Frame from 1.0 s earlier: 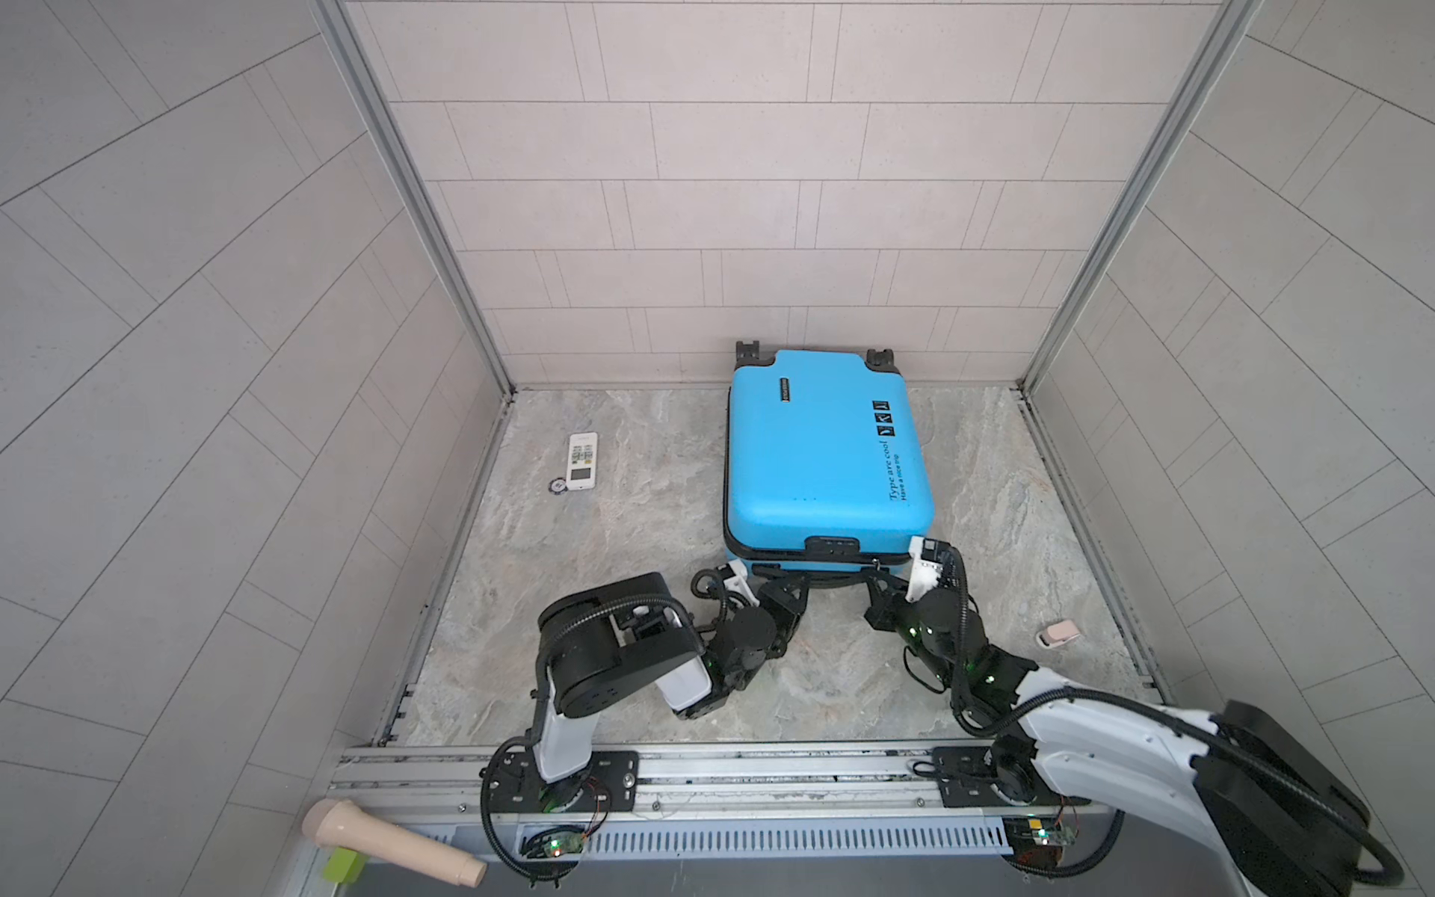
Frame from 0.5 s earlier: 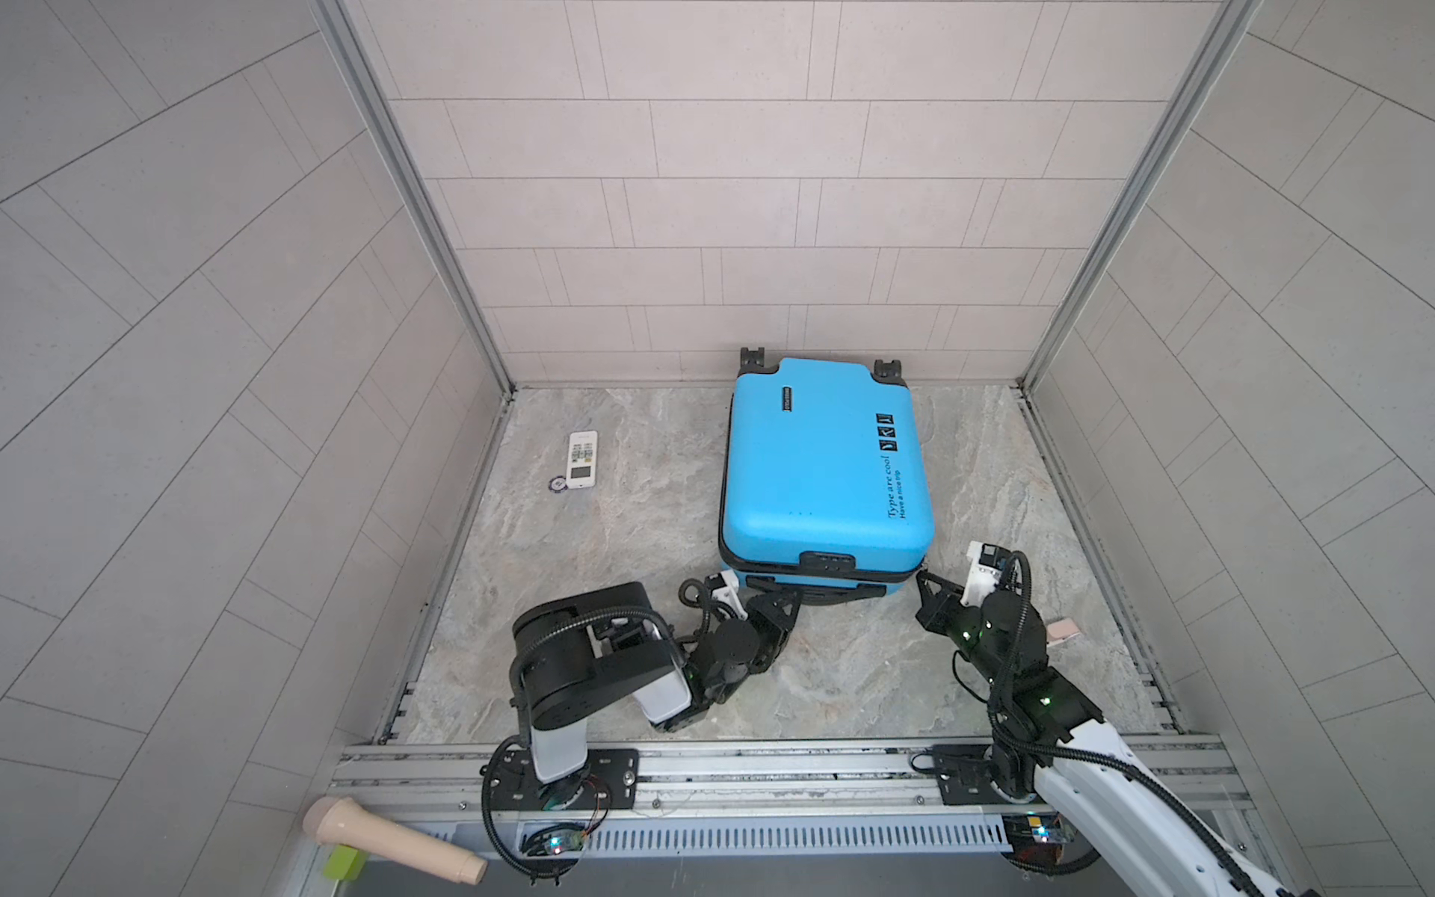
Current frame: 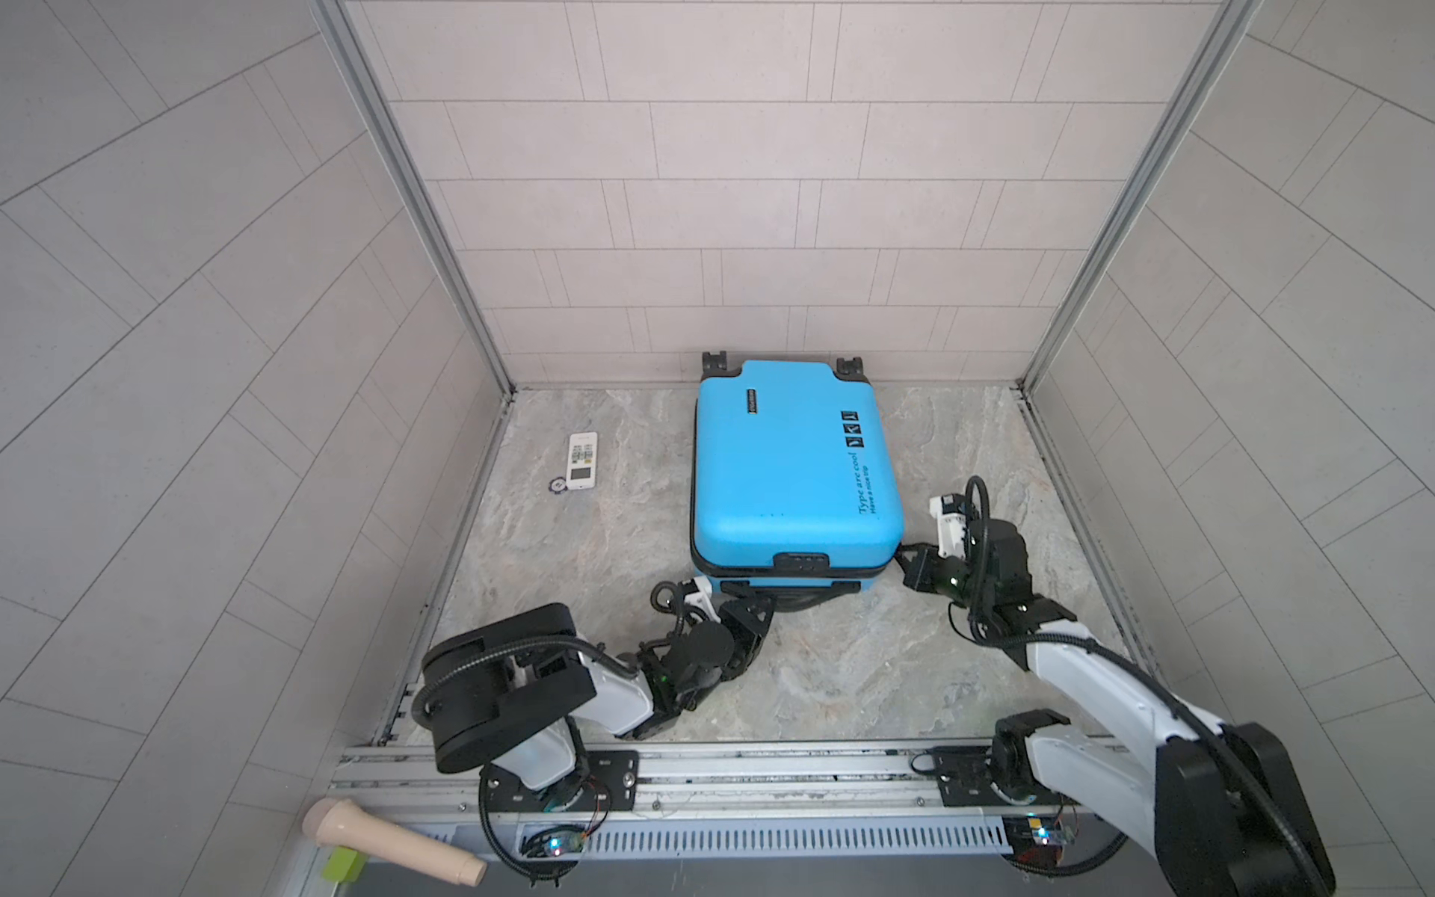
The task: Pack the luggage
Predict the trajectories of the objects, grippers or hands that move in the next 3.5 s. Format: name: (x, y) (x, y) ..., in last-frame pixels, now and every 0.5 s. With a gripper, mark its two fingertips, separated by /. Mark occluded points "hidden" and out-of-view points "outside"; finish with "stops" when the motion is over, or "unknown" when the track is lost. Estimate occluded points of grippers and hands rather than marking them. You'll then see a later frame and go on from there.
blue hard-shell suitcase: (794, 473) (758, 473) (759, 472) (806, 474) (843, 493) stops
left gripper: (760, 594)/(771, 601) (734, 592)/(745, 597) (730, 589)/(741, 594) (758, 578)/(771, 591) (776, 570)/(792, 601) (706, 460)/(715, 520) (630, 525)/(596, 514) (614, 506)/(582, 501)
right gripper: (899, 547)/(897, 556) (885, 514)/(884, 523) (904, 483)/(908, 501) (936, 473)/(937, 503) (960, 462)/(955, 498) (982, 444)/(966, 482) (975, 505)/(962, 538) (972, 508)/(947, 538)

